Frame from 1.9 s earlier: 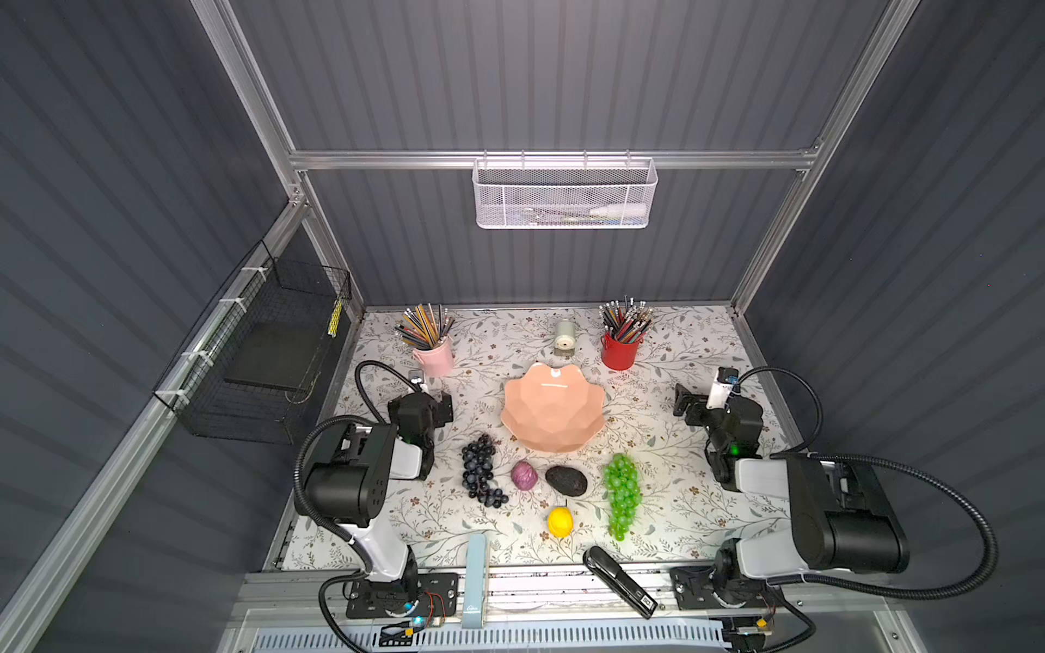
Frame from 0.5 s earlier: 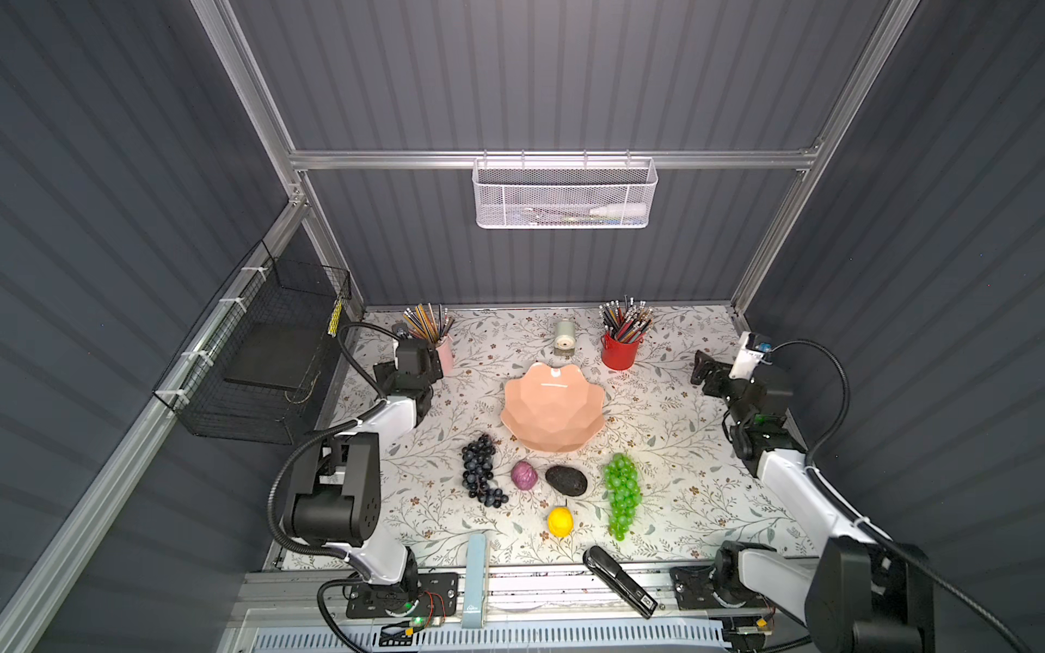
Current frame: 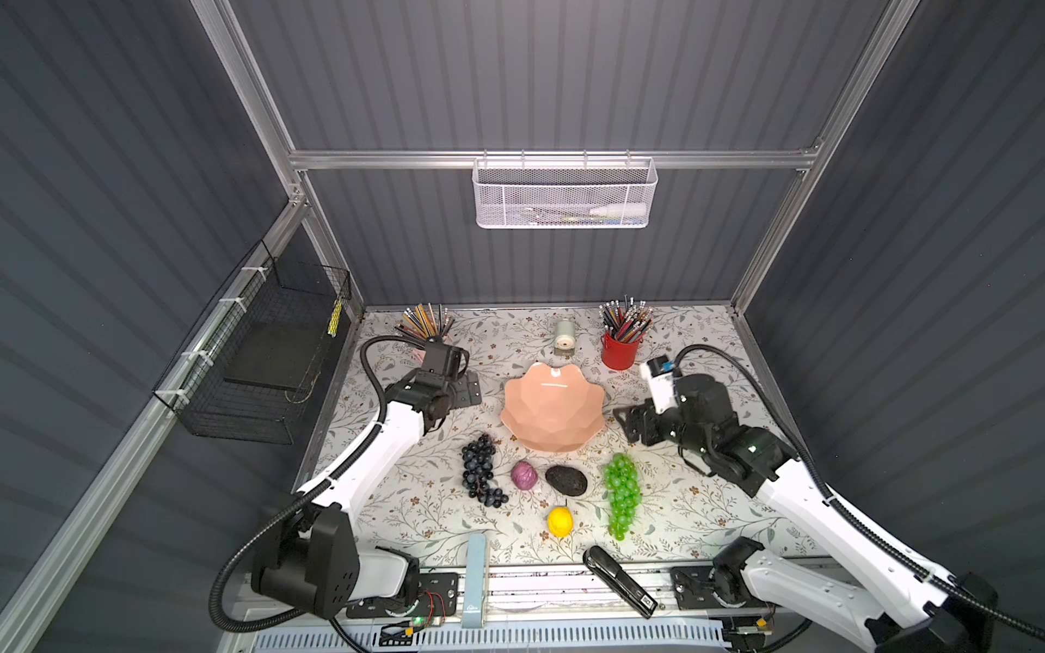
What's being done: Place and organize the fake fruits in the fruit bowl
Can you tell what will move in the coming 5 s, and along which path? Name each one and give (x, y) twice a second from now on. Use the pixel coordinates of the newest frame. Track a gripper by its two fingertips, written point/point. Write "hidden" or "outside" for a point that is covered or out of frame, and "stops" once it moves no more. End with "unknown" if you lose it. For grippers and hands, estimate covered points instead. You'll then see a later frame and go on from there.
dark avocado: (567, 480) (567, 480) (567, 480) (566, 467) (564, 433) (562, 400) stops
left gripper: (475, 377)/(480, 400) (506, 408)/(506, 433) (506, 407)/(506, 432) (506, 406)/(506, 430) (504, 405)/(504, 429) (503, 403)/(503, 428) (504, 401)/(504, 426) (504, 399)/(504, 423) (512, 405)/(512, 431) (539, 451)/(522, 469) (543, 464)/(520, 480)
right gripper: (627, 438)/(616, 413) (575, 500)/(555, 480) (573, 496)/(555, 476) (570, 481)/(555, 460) (568, 446)/(553, 425) (565, 412)/(552, 391) (564, 407)/(551, 386) (562, 409)/(550, 390) (562, 408)/(545, 388) (590, 439)/(578, 417) (593, 447)/(582, 424)

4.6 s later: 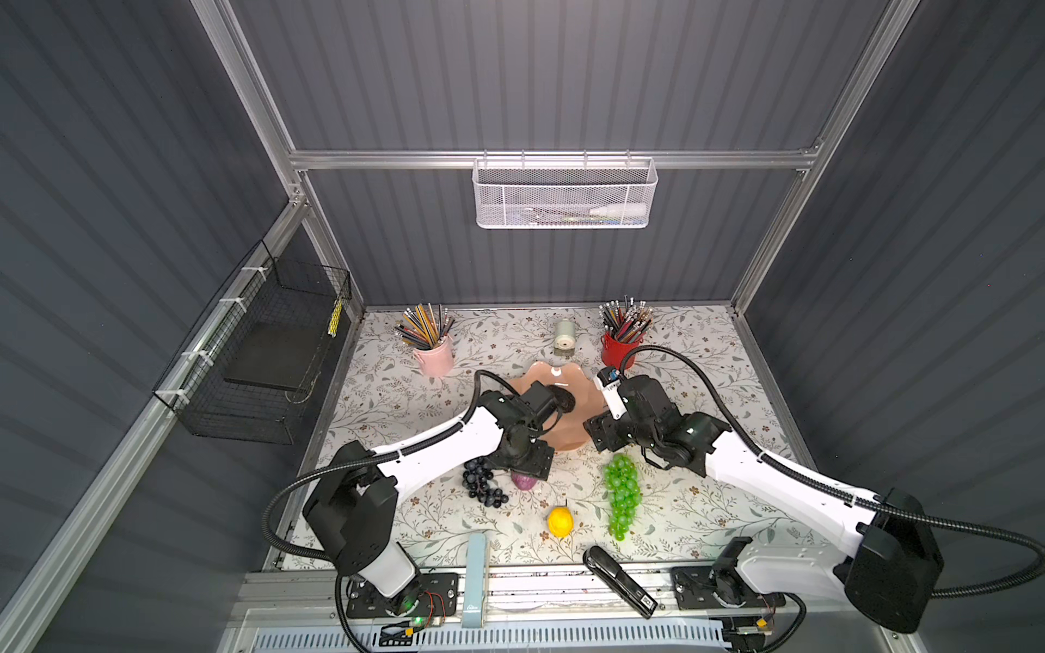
round purple fruit: (522, 475) (522, 475) (522, 475) hidden hidden hidden hidden (540, 402) stops
left gripper: (545, 462)/(524, 478) (542, 464)/(519, 480) (539, 466)/(515, 482) (542, 445)/(519, 460) (551, 401)/(528, 414) (554, 397)/(529, 410) (560, 395)/(535, 410) (557, 389)/(545, 410) (534, 404)/(530, 429) stops
right gripper: (598, 447)/(586, 424) (592, 447)/(581, 424) (587, 446)/(575, 423) (585, 450)/(573, 427) (588, 472)/(575, 449) (596, 480)/(580, 457) (593, 486)/(576, 464) (584, 500)/(566, 479) (571, 531)/(554, 509) (566, 540)/(548, 519) (565, 537)/(548, 518)

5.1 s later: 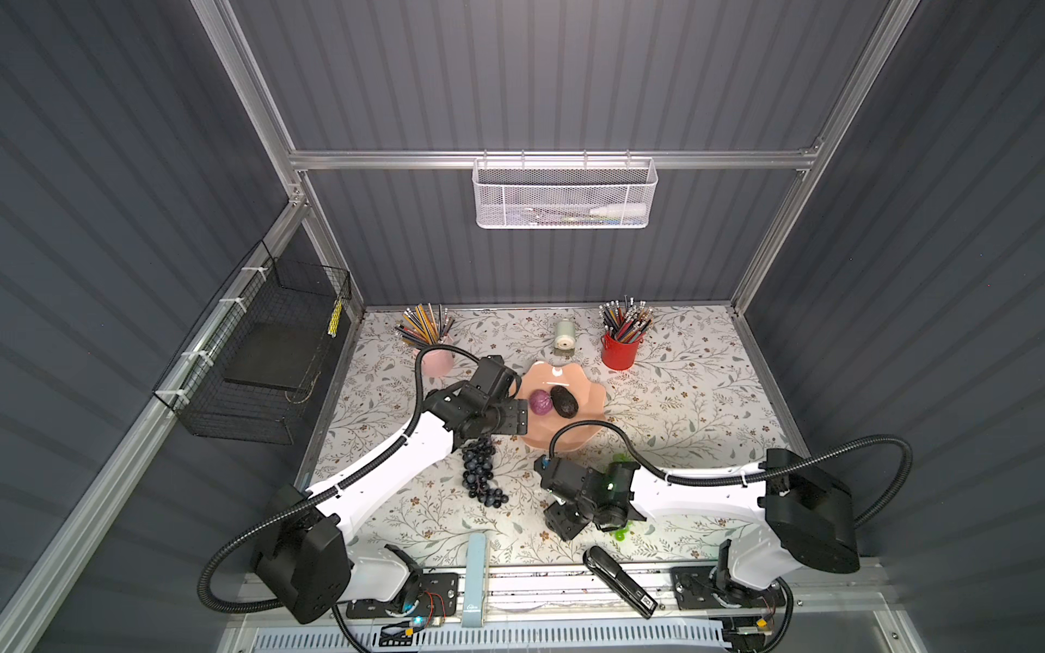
right gripper: (565, 535)/(549, 518) (574, 479)/(558, 461) (571, 442)/(556, 425) (556, 438)/(542, 422) (551, 438)/(537, 422) (561, 439)/(547, 420) (590, 443)/(578, 423) (625, 454)/(617, 441) (624, 460)/(620, 452) stops

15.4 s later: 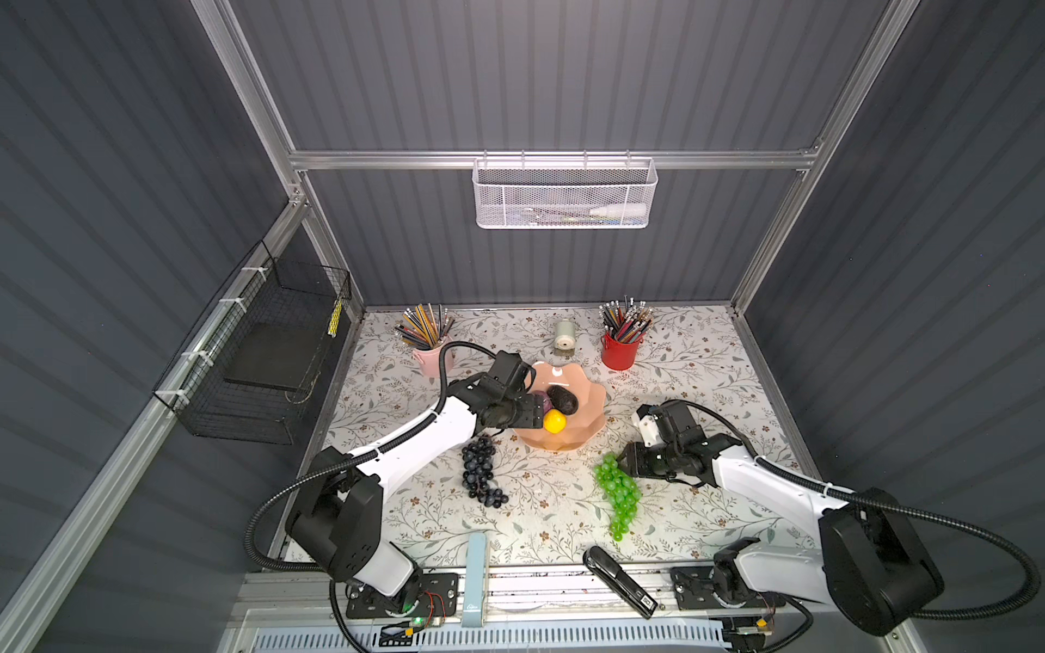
green grape bunch: (619, 493) (619, 491) (622, 482) (617, 457) (606, 419) (581, 407) (559, 412) (558, 418) (572, 413) (576, 411) (581, 411)
left gripper: (544, 402)/(542, 426) (544, 402)/(542, 426) (544, 402)/(542, 426) (539, 403)/(538, 428) (530, 406)/(530, 430) (524, 408)/(524, 433) (519, 413)/(519, 437) (519, 415)/(519, 439) (519, 415)/(519, 439) stops
right gripper: (622, 469)/(621, 457) (622, 460)/(620, 453) (627, 451)/(625, 445) (624, 431)/(623, 425) (613, 399)/(612, 393) (587, 391)/(587, 384) (565, 393)/(565, 386) (566, 401)/(566, 394) (585, 398)/(585, 392) (594, 398)/(594, 392) (607, 406)/(606, 390)

